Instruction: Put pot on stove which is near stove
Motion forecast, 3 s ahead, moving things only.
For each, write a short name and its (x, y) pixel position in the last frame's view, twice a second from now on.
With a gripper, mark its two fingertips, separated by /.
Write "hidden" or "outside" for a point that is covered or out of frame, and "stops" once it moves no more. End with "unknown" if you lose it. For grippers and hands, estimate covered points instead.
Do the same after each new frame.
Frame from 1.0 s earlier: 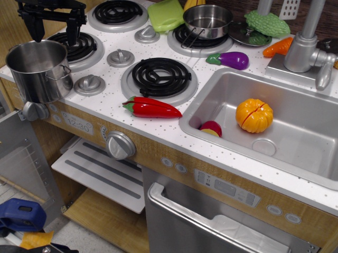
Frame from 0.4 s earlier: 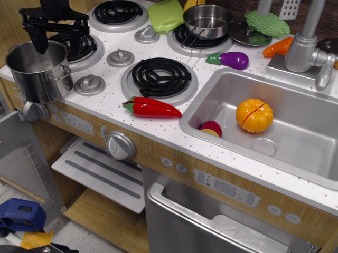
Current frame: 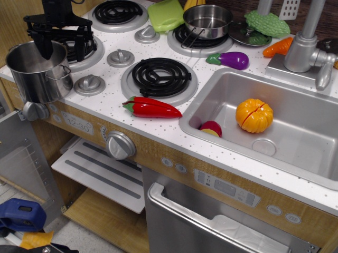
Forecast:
tall steel pot: (41, 71) (38, 68) (35, 65) (39, 54) (43, 43) (50, 26) (59, 23)
black gripper: (48, 59)/(80, 62) (54, 61)/(74, 63) (60, 63)/(67, 65) (62, 52)/(69, 54) (65, 42)/(71, 44) (70, 25)/(76, 26) (77, 22)/(82, 23)

